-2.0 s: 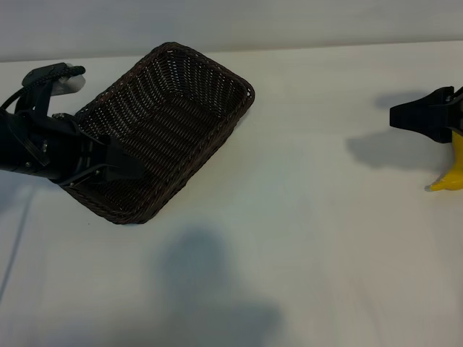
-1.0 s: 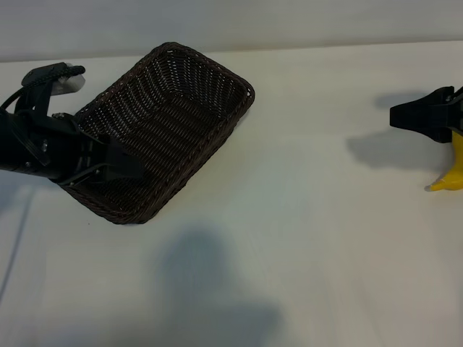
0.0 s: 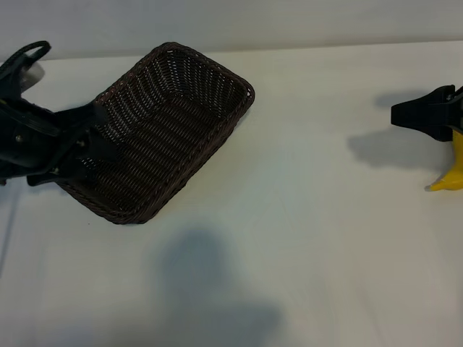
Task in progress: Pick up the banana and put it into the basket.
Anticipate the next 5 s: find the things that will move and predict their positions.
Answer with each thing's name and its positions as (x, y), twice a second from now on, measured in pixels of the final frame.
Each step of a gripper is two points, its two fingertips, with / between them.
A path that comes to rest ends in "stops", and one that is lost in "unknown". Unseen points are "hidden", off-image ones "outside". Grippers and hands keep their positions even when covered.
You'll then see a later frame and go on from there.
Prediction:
dark brown wicker basket: (150, 134) (150, 134) (150, 134) (150, 134) (150, 134) (150, 134) (153, 133) (157, 129) (161, 128) (180, 131) (208, 141)
robot's left gripper: (82, 172)/(111, 154) (73, 186)/(101, 159) (41, 190)/(73, 163) (53, 198)/(82, 171) (65, 200)/(92, 174) (83, 206)/(109, 182) (88, 206)/(104, 191) (95, 199)/(104, 191) (92, 190)/(100, 183) (98, 153)/(107, 148) (106, 134)/(115, 132)

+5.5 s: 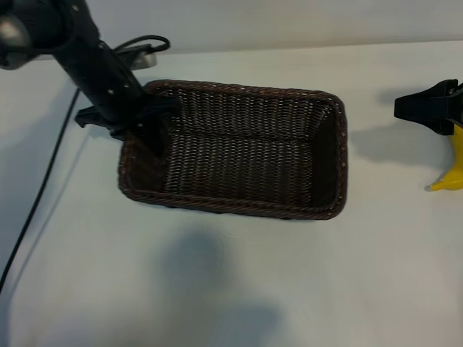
dark brown wicker basket: (235, 150) (252, 146) (253, 147) (251, 143) (250, 142) stops
robot's left gripper: (153, 148)/(161, 147) (173, 152)/(181, 151) (174, 154)/(182, 153) (164, 158)/(192, 154) (144, 150)/(174, 149) (132, 134)/(163, 134) (99, 70)/(133, 73) outside/(34, 61) outside/(16, 67) outside outside

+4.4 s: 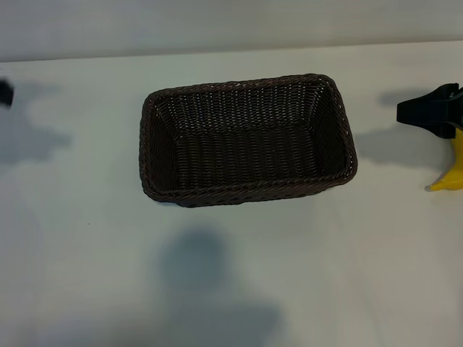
yellow banana: (457, 142) (457, 142) (457, 142) (457, 142) (457, 142) (457, 142) (457, 142) (457, 142) (457, 142) (457, 142) (458, 130)
robot's right gripper: (404, 113)/(431, 113) (404, 113)/(431, 113) (404, 113)/(431, 113) (405, 112)/(432, 112) (408, 109)/(436, 110) (417, 72)/(446, 74) (435, 86)/outside outside (459, 121)/outside (451, 140)/outside (451, 148)/outside

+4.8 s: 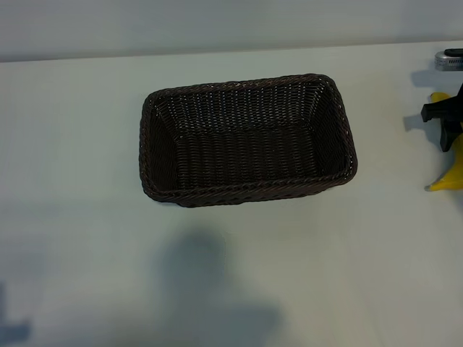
yellow banana: (457, 142) (460, 112) (462, 81) (393, 81) (315, 91) (260, 98) (255, 120) (252, 136) (251, 141) stops
robot's right gripper: (447, 148)/outside (455, 145)/outside outside (382, 86)/(407, 79) (295, 89)/(301, 63) (260, 104)/(259, 78) (253, 141)/(252, 118) (252, 142)/(251, 115) (251, 125)/(251, 93) (281, 96)/(293, 66) (344, 69)/(374, 58)

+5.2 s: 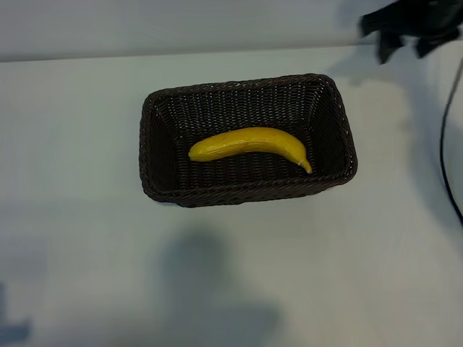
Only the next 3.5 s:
robot's right gripper: (384, 59)/(417, 54) (447, 56)/outside outside outside outside outside outside outside

